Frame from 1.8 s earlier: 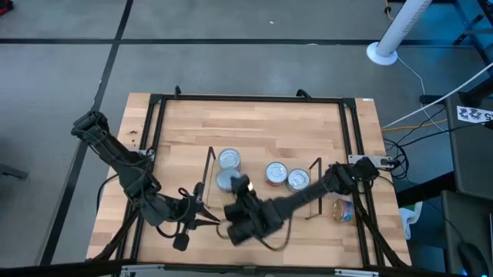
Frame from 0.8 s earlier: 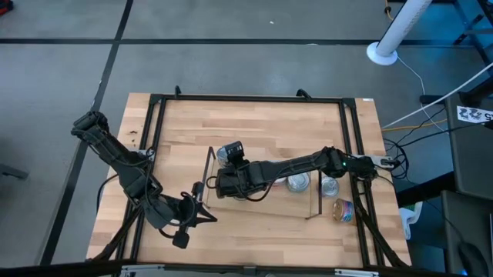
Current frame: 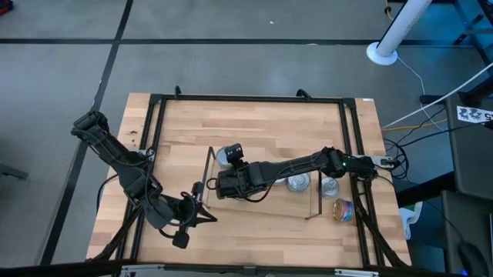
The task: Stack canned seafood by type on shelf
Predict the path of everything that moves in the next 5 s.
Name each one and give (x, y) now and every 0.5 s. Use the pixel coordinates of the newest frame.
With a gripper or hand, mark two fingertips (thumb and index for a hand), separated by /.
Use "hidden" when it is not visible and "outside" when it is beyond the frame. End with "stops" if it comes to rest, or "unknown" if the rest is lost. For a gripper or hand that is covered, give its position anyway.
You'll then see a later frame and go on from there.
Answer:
robot's right gripper: (235, 163)/(232, 153) (237, 163)/(232, 152) (237, 165)/(232, 153) (237, 165)/(232, 153) (238, 164)/(232, 153) (237, 165)/(233, 153) (238, 167)/(233, 154) (245, 177)/(242, 163) (277, 227)/(277, 209) (298, 251)/(301, 234) (320, 264)/(327, 250)

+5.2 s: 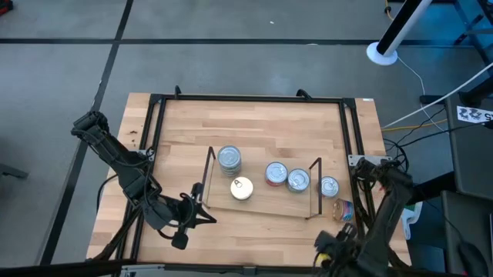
gold pull-tab can with colourful label: (343, 211) (343, 211) (343, 211) (343, 211) (343, 211) (343, 211) (343, 211) (341, 215) (333, 234) (325, 253) (310, 257)
robot's right gripper: (327, 259)/(335, 245) (347, 221)/(360, 214) (340, 216)/(352, 209) (341, 212)/(356, 207) (343, 211)/(357, 208) (344, 210)/(358, 206) (341, 212)/(354, 208) (341, 214)/(350, 211) (338, 222)/(346, 218) (325, 251)/(332, 246) (313, 275)/(319, 272)

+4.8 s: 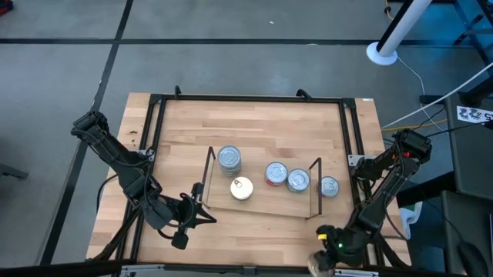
gold pull-tab can with colourful label: (320, 265) (296, 246) (273, 229) (258, 212) (247, 197) (241, 188) stops
robot's left gripper: (217, 221)/(217, 222) (217, 222)/(217, 222) (217, 222)/(217, 222) (217, 221)/(217, 222) (219, 219)/(219, 219) (234, 197)/(234, 198) (238, 181)/(238, 181) (237, 183)/(237, 183) (237, 185)/(237, 185) (236, 186)/(236, 186) (237, 193)/(237, 193)
robot's right gripper: (320, 269)/(326, 265) (296, 261)/(298, 259) (272, 232)/(273, 231) (256, 215)/(257, 213) (239, 198)/(242, 197) (239, 189)/(243, 189) (241, 188)/(246, 188) (240, 188)/(247, 188) (239, 191)/(245, 193) (240, 190)/(248, 191) (240, 186)/(248, 188)

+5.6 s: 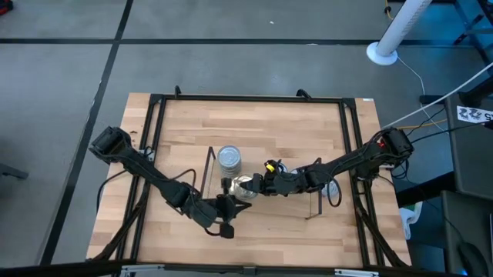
robot's left gripper: (251, 205)/(251, 206) (250, 201)/(250, 201) (244, 201)/(244, 201) (249, 203)/(249, 203) (251, 199)/(251, 199) (244, 198)/(244, 198) (243, 200)/(243, 200) (251, 197)/(251, 198) (250, 194)/(250, 194) (245, 195)/(245, 195) (243, 196)/(243, 196)
robot's right gripper: (240, 184)/(247, 186) (240, 186)/(247, 188) (240, 190)/(247, 192) (240, 188)/(247, 191) (240, 191)/(247, 193) (240, 194)/(248, 196) (238, 188)/(245, 192) (239, 186)/(245, 191) (239, 188)/(245, 193) (237, 190)/(242, 195) (239, 195)/(246, 199)

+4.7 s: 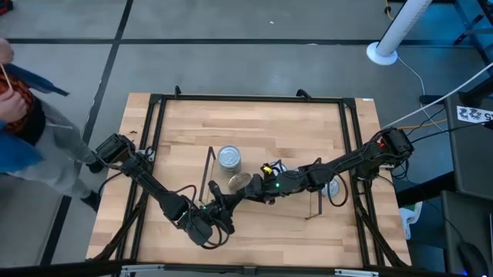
person's hand: (12, 92)/(19, 95) (7, 107)/(15, 110) (3, 135)/(10, 138) outside outside outside outside outside outside outside outside
robot's left gripper: (244, 195)/(244, 195) (243, 196)/(243, 196) (245, 200)/(245, 200) (252, 196)/(252, 196) (246, 191)/(246, 191) (240, 196)/(240, 196) (238, 199)/(238, 199) (236, 207)/(236, 207) (231, 222)/(231, 222) (228, 234)/(228, 234) (228, 239)/(228, 239)
robot's right gripper: (237, 192)/(243, 196) (239, 190)/(246, 195) (239, 185)/(246, 191) (239, 185)/(246, 190) (239, 188)/(245, 193) (239, 188)/(245, 194) (239, 187)/(245, 192) (239, 190)/(245, 192) (237, 199)/(240, 195) (258, 238)/(259, 225) (295, 273)/(293, 255)

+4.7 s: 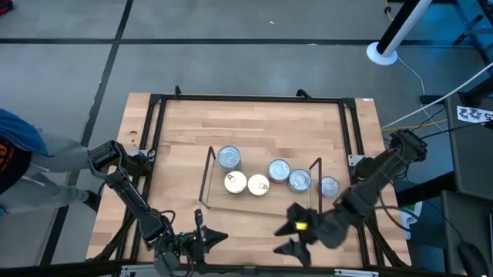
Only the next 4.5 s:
silver-lidded can: (328, 187) (328, 187) (328, 187) (328, 187) (328, 187) (328, 187) (328, 187) (328, 187) (328, 187) (324, 197)
person's hand: outside outside outside (10, 81)/(16, 96) (7, 58)/(11, 66) (13, 56)/(18, 65) (18, 54)/(24, 63) (16, 57)/(22, 66) (9, 68)/(13, 78) outside
robot's right gripper: (272, 250)/(273, 234) outside/(309, 263) (319, 274)/(322, 259) (326, 260)/(331, 244) (330, 233)/(335, 217) (331, 217)/(335, 203) (331, 206)/(336, 193) (329, 204)/(333, 191) (328, 207)/(332, 194) (326, 215)/(329, 207)

